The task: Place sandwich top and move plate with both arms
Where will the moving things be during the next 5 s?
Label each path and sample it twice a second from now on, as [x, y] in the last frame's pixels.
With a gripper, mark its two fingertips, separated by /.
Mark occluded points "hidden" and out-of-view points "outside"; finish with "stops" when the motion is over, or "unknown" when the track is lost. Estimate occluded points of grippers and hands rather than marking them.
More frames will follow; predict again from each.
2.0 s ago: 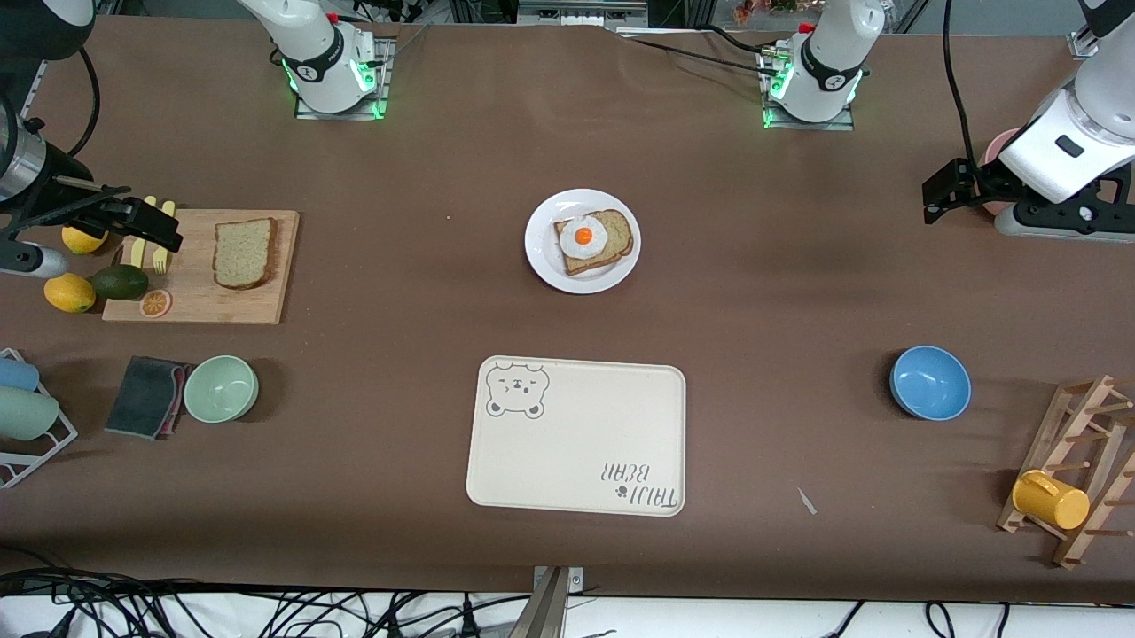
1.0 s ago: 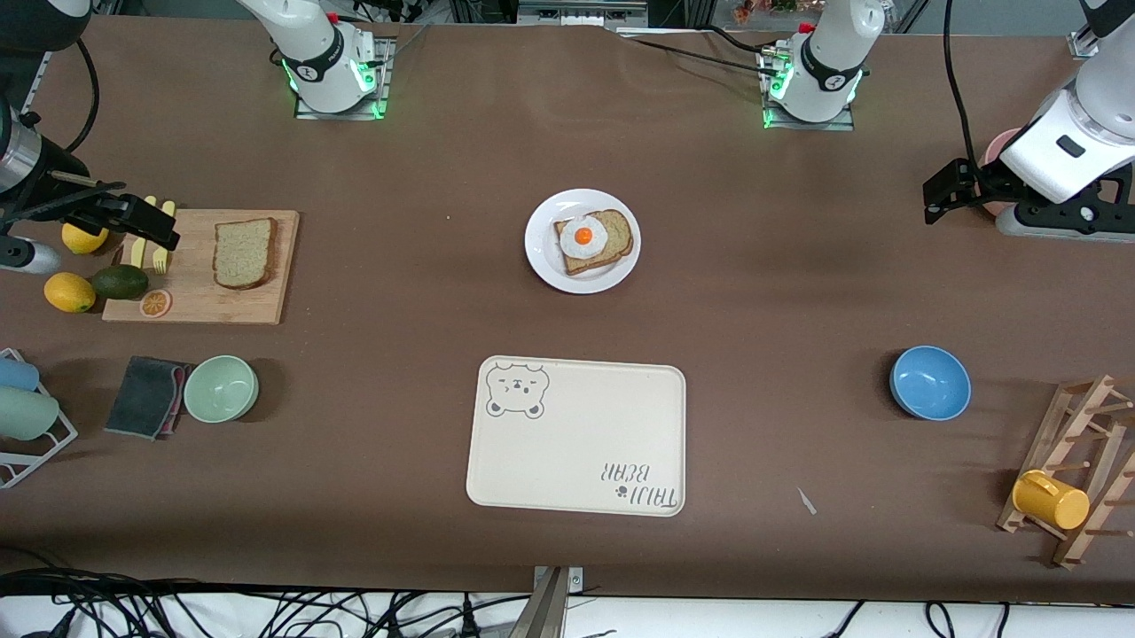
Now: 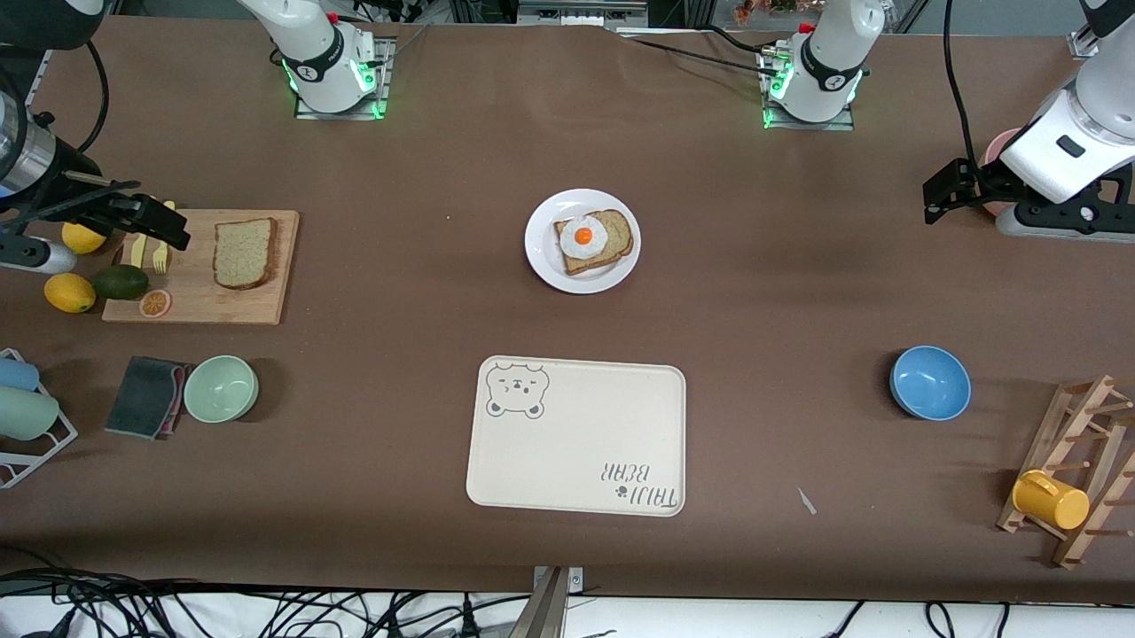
robot's right gripper: [114, 230]/[183, 243] [116, 230]/[184, 243] [130, 246]/[196, 259] [190, 276]/[247, 287] [229, 265]/[279, 276] [238, 249]/[276, 259] [236, 258]/[270, 267] [253, 259]/[280, 263] [256, 256]/[281, 260] [261, 256]/[268, 257] [256, 242]/[260, 243]

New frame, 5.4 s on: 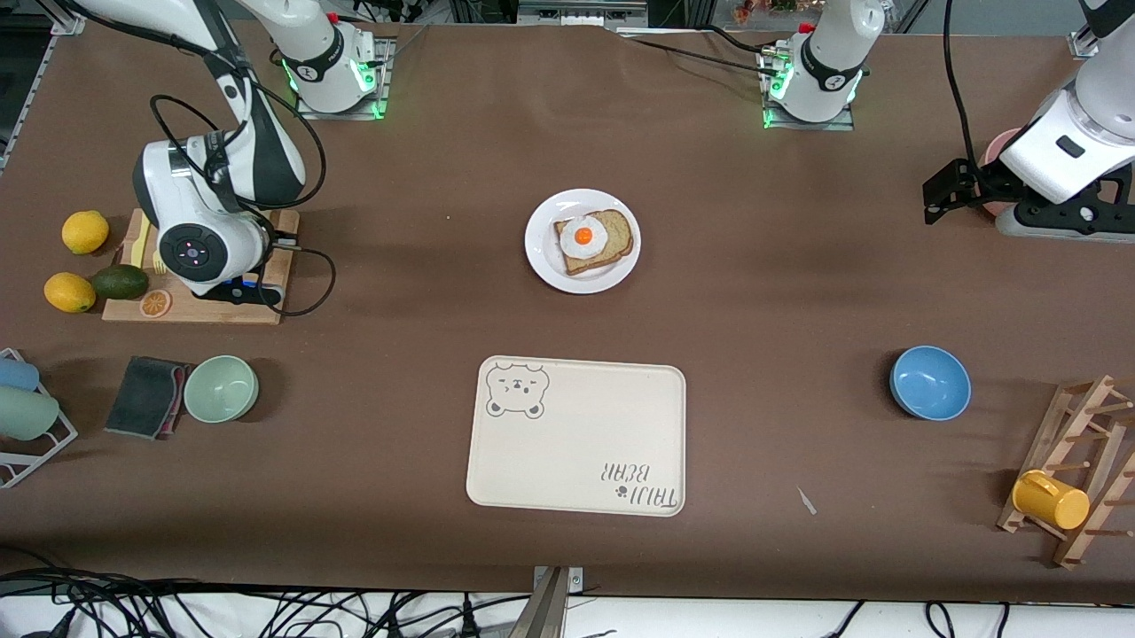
plain bread slice: [255, 236] [351, 215] [437, 219] [517, 221] [577, 216] [597, 219] [595, 218] [590, 222] [582, 228] stops
robot's right gripper: [265, 234]/[269, 234] [354, 229]/[357, 230] [443, 233]/[446, 236] [500, 252]/[502, 255] [574, 235]/[575, 238] [587, 232]/[587, 235] [582, 232]/[583, 235] [577, 236]/[577, 239] [561, 244]/[567, 259] [553, 235]/[571, 279] [513, 258]/[543, 296]

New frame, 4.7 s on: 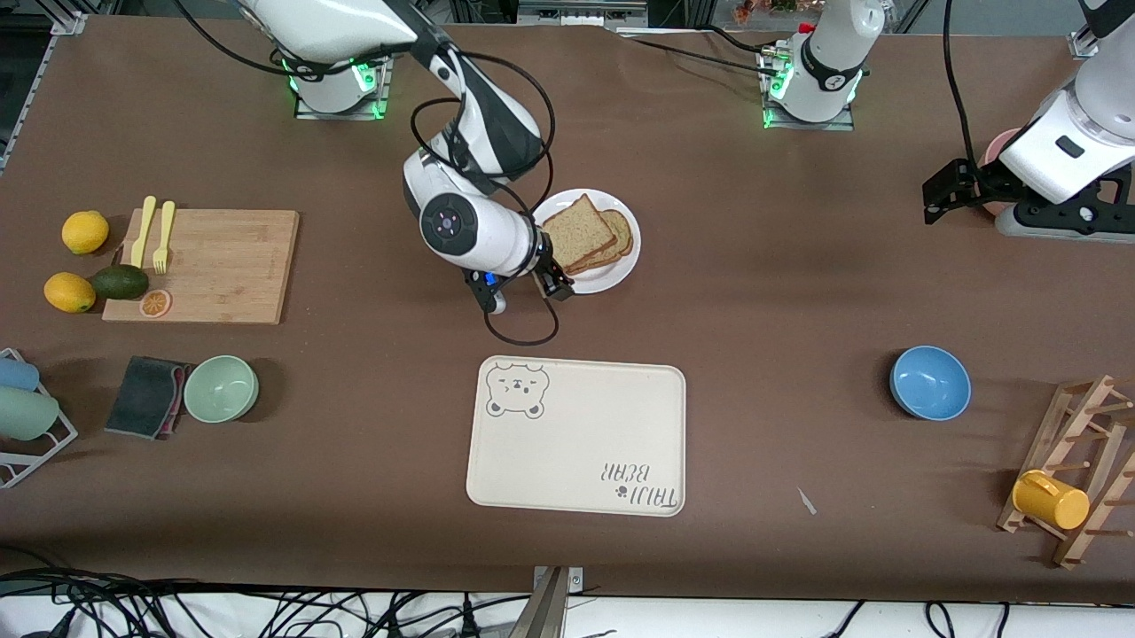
robot's left gripper: [928, 218]/[1001, 223] [894, 218]/[963, 227] [808, 230]/[860, 243] [688, 248]/[731, 266] [652, 267]/[685, 292] [624, 272]/[646, 296] [609, 274]/[624, 290] [608, 268]/[620, 283] [599, 266]/[607, 275] [601, 268]/[602, 271] [605, 276]/[607, 278]
robot's right gripper: [545, 240]/[567, 282] [486, 274]/[520, 309] [360, 289]/[405, 313] [288, 270]/[341, 289] [242, 248]/[300, 259] [162, 235]/[228, 247] [160, 214]/[225, 226] stops

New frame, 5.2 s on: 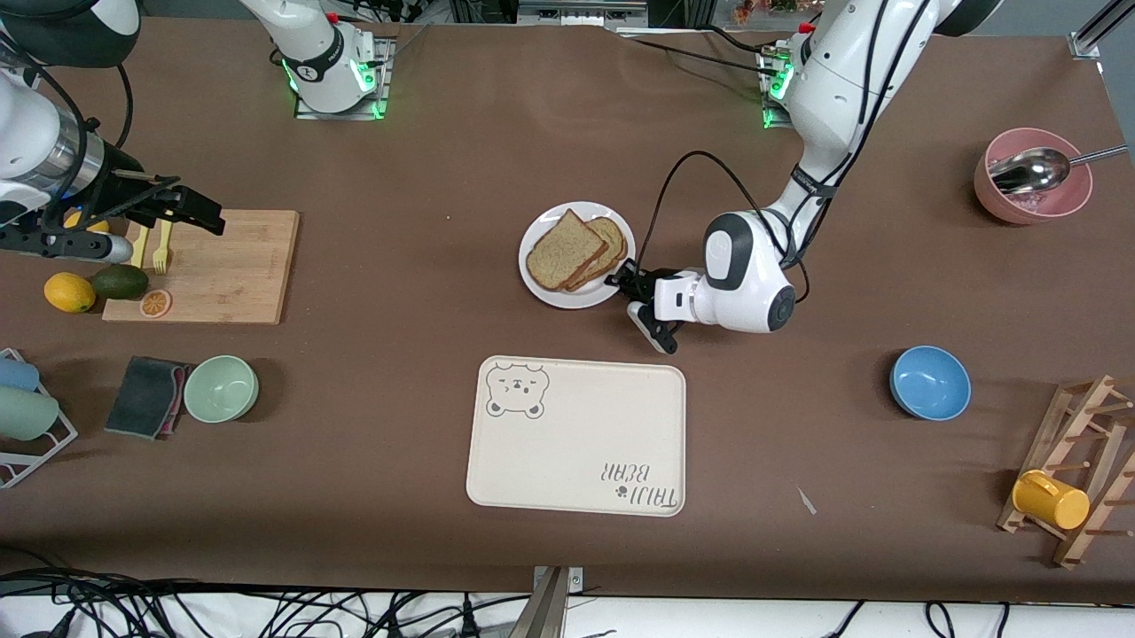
plain bread slice: [566, 250] [562, 257] [568, 277] [576, 332] [590, 382] [585, 414] [574, 428] [572, 434] stops
white plate: [576, 255] [573, 262] [578, 282] [583, 332] [597, 380] [592, 410] [583, 423] [579, 428] stops
toasted bread slice: [587, 253] [584, 260] [589, 278] [596, 327] [606, 373] [599, 402] [588, 416] stops
robot's left gripper: [606, 280]/[608, 283] [604, 285]/[605, 288] [613, 304]/[615, 306] [626, 350]/[627, 352] [640, 395]/[641, 396] [637, 422]/[638, 423] [628, 430]/[629, 431] [624, 433]/[626, 434] [620, 430]/[631, 437] [629, 432]/[641, 441] [636, 423]/[658, 439]

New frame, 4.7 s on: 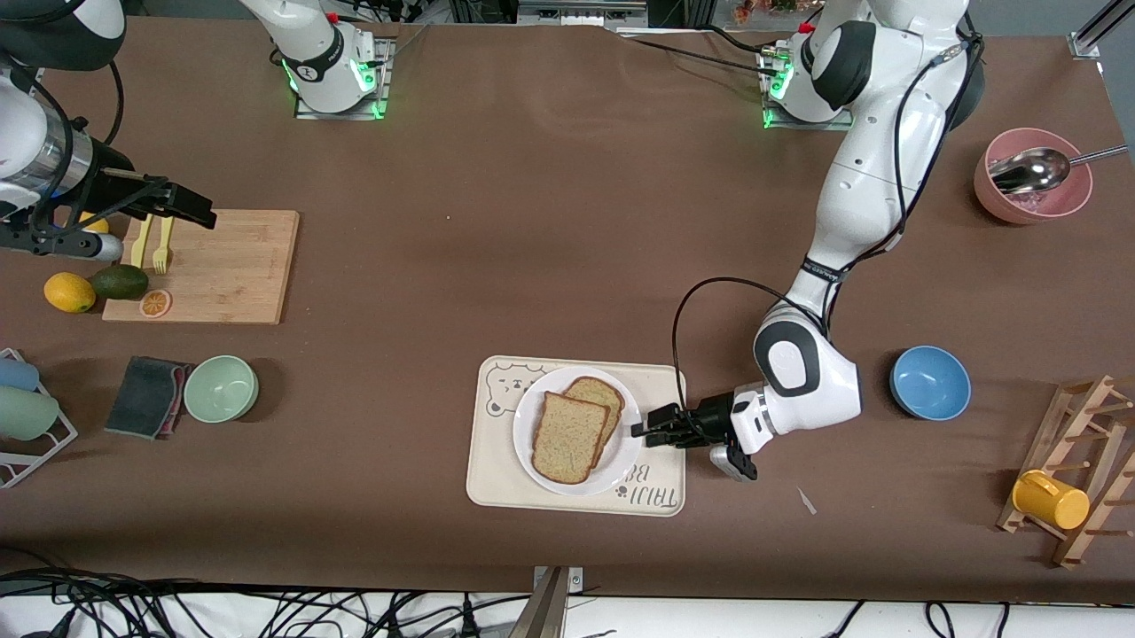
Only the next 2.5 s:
robot's left gripper: [632, 431]/[645, 440] [644, 420]/[670, 438] [666, 409]/[704, 425] [725, 384]/[773, 404] [812, 337]/[873, 357] [868, 286]/[934, 303]
robot's right gripper: [149, 214]/[211, 222] [148, 214]/[210, 222] [150, 210]/[212, 217] [151, 208]/[213, 215] [160, 208]/[222, 214] [139, 192]/[205, 199]

